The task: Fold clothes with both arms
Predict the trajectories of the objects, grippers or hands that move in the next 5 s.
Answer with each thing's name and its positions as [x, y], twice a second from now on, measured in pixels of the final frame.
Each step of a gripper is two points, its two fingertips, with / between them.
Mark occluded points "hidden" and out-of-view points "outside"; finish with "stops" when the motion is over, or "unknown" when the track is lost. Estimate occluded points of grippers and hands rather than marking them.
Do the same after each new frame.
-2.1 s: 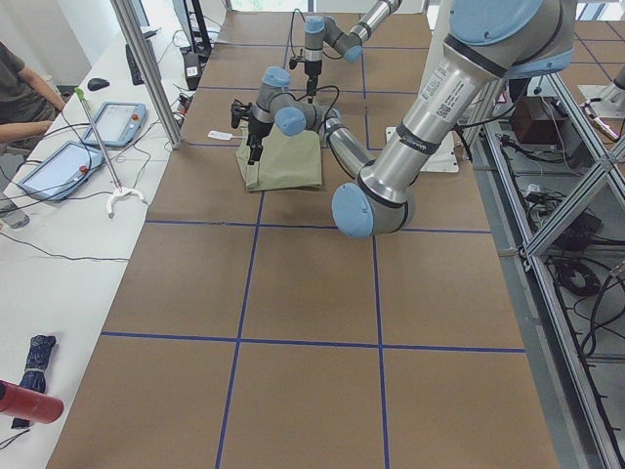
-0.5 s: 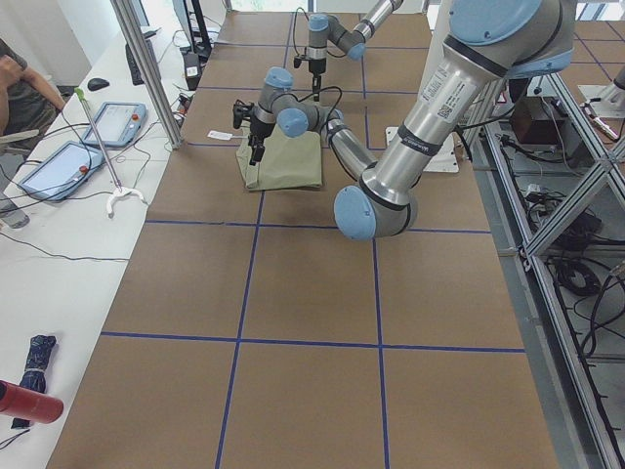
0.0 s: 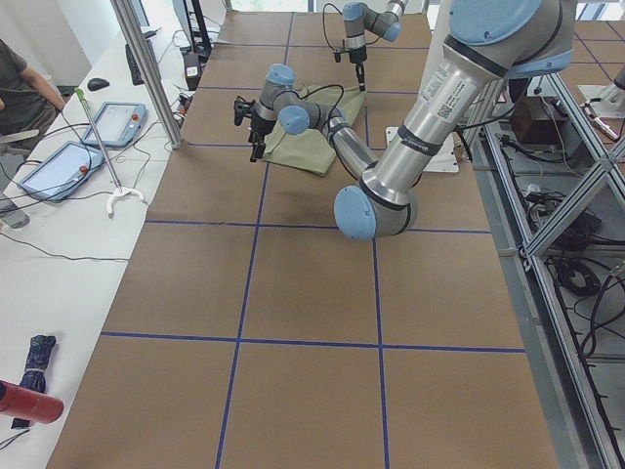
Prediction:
olive green shirt: [312, 129] [321, 126] [329, 123] [338, 120] [338, 120] [338, 120] [338, 120] [333, 123] [322, 129] [311, 136] [302, 140]
robot's left gripper: [252, 162]/[251, 144] [254, 160]/[252, 142] [273, 157]/[272, 139] [320, 159]/[315, 141] [339, 163]/[331, 148] [340, 165]/[333, 152] [337, 163]/[335, 158] [328, 160]/[327, 160] [298, 163]/[297, 162] [263, 166]/[263, 166] [238, 159]/[238, 158]
robot's right gripper: [360, 92]/[360, 92] [396, 90]/[396, 89] [388, 87]/[386, 83] [352, 74]/[352, 72] [344, 70]/[345, 68] [343, 70]/[345, 68] [343, 70]/[344, 68] [343, 70]/[344, 68] stops

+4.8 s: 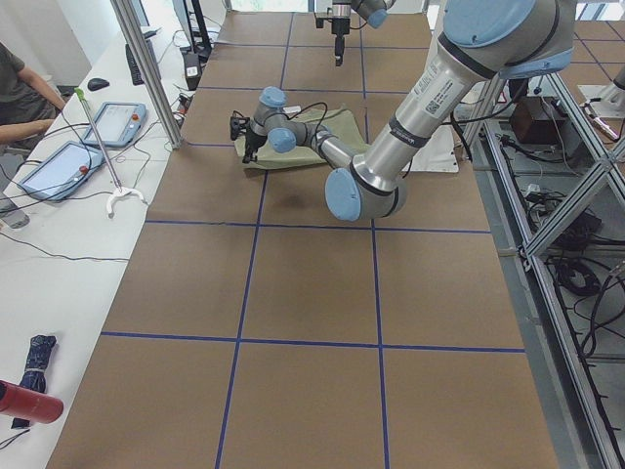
olive green shirt: [305, 140] [299, 140] [293, 140] [288, 140] stops
robot's left gripper: [246, 163]/[246, 162] [230, 152]/[230, 151] [224, 152]/[225, 144] [218, 160]/[220, 141] [234, 168]/[235, 148] [249, 158]/[249, 139] [259, 155]/[259, 135] [266, 163]/[266, 143] stops
robot's right gripper: [339, 68]/[340, 66] [337, 69]/[339, 66] [336, 68]/[338, 66] [333, 72]/[335, 69] [327, 84]/[327, 78] [327, 107]/[324, 96] [332, 119]/[326, 106] [339, 122]/[332, 111] [342, 123]/[336, 114] stops

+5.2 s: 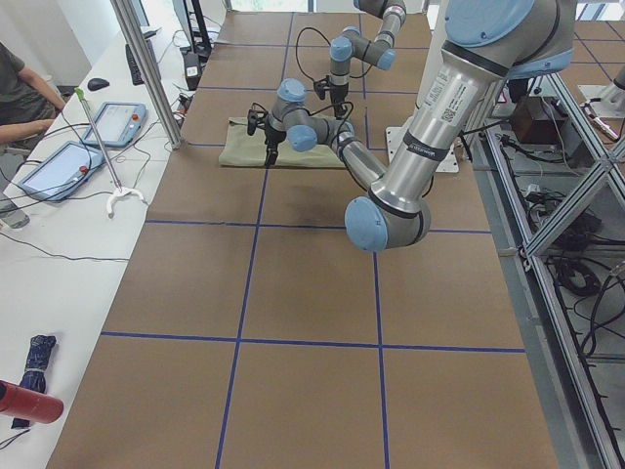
robot's right gripper: [339, 121]/[337, 118] [339, 120]/[338, 118] [337, 117]/[337, 117] [338, 112]/[338, 112] [339, 107]/[339, 106] [332, 105]/[329, 97] [314, 111]/[309, 98] [293, 119]/[288, 106] [288, 120]/[283, 107] stops

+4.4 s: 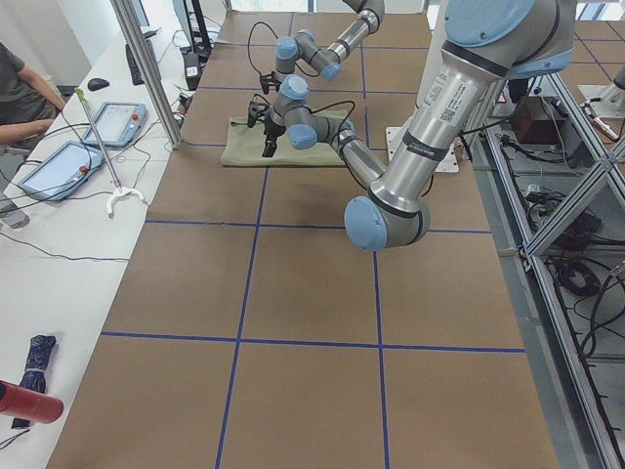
robot's left gripper: [265, 157]/[266, 136] [265, 156]/[266, 136] [265, 156]/[267, 136] [265, 156]/[267, 136] [265, 157]/[267, 137] [265, 157]/[267, 137] [265, 157]/[267, 136] [265, 157]/[267, 137] [265, 156]/[267, 136] [287, 158]/[286, 138] [323, 160]/[318, 140]
robot's right gripper: [287, 119]/[282, 107] [286, 118]/[281, 106] [281, 111]/[276, 98] [275, 108]/[270, 95] [265, 116]/[260, 103] [263, 120]/[259, 107] [263, 120]/[259, 107] [257, 113]/[254, 100] [255, 110]/[252, 97] [263, 106]/[260, 94] [288, 100]/[285, 90]

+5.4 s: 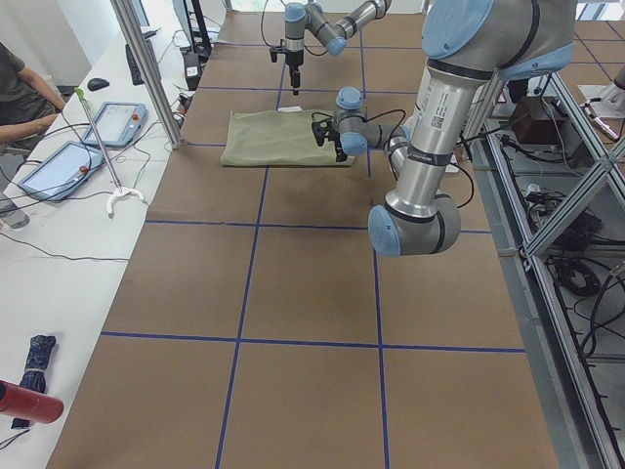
robot's left gripper: [338, 162]/[331, 143] [348, 168]/[340, 151] [349, 168]/[342, 153] [349, 167]/[343, 155] [350, 166]/[345, 155] [349, 163]/[345, 156] [348, 157]/[347, 156] [349, 152]/[348, 151] stops
robot's right gripper: [297, 96]/[295, 87] [300, 97]/[297, 88] [301, 98]/[298, 89] [301, 98]/[298, 89] [301, 98]/[298, 89] [301, 98]/[298, 89] [304, 100]/[303, 92] [320, 111]/[322, 102] [339, 118]/[347, 110] [342, 120]/[354, 112] [344, 121]/[356, 113]

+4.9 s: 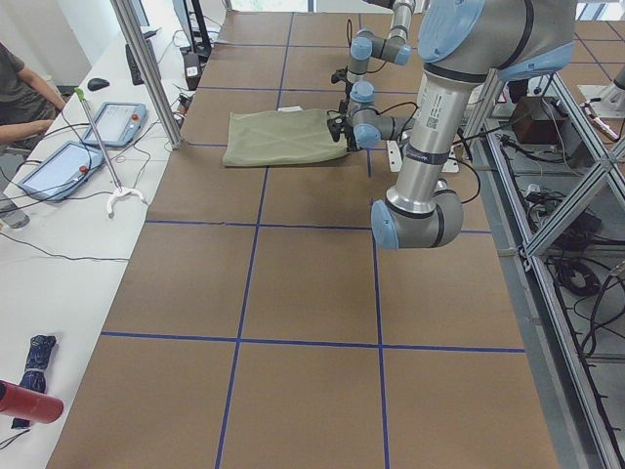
olive green shirt: [287, 138] [287, 138] [287, 138] [287, 138] [288, 138] [288, 138] [288, 138] [289, 138] [298, 139] [309, 140] [313, 141]
robot's left gripper: [350, 151]/[349, 150] [350, 152]/[349, 150] [350, 152]/[349, 151] [350, 152]/[350, 151] [351, 152]/[350, 151] [351, 152]/[350, 151] [351, 152]/[351, 151] [351, 152]/[351, 151] [353, 151]/[352, 150] [371, 145]/[370, 144] [386, 139]/[385, 138]
robot's right gripper: [344, 121]/[356, 112] [345, 123]/[357, 114] [344, 125]/[355, 116] [343, 126]/[354, 116] [343, 125]/[354, 116] [345, 125]/[353, 119] [346, 125]/[351, 121] [346, 123]/[347, 122] [348, 119]/[348, 118] [365, 114]/[365, 113] [377, 109]/[378, 109]

